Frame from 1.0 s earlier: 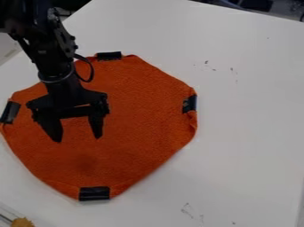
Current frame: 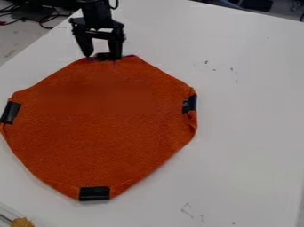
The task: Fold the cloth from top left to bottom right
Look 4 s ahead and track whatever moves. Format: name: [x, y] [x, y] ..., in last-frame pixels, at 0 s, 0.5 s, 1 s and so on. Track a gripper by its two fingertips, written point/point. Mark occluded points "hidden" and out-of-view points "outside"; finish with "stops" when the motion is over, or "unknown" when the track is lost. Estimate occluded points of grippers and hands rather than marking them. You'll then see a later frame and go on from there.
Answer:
orange cloth with black tape: [99, 126] [99, 126] [99, 126] [98, 124] [98, 123] [98, 117] [97, 127] [97, 131] [97, 136]
black robot gripper: [88, 56]/[115, 59] [94, 47]/[117, 52] [99, 53]/[121, 56] [103, 56]/[116, 58] [106, 60]/[113, 61] [106, 43]/[112, 44] [99, 68]/[105, 68] [94, 84]/[112, 87] [90, 101]/[120, 105]

